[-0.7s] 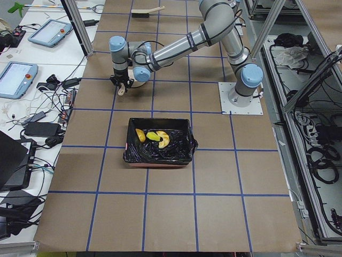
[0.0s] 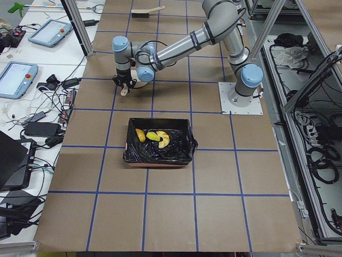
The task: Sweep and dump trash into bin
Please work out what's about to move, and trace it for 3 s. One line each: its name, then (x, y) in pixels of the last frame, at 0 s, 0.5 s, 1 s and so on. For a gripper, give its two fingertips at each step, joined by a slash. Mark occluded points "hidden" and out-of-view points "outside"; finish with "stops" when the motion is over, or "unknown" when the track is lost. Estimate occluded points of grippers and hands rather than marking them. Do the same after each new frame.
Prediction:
robot's left gripper: (124, 91)/(129, 92) (122, 90)/(131, 91) (121, 81)/(133, 82) (129, 64)/(139, 60) (146, 49)/(150, 39) (166, 46)/(164, 35) (170, 44)/(168, 33)

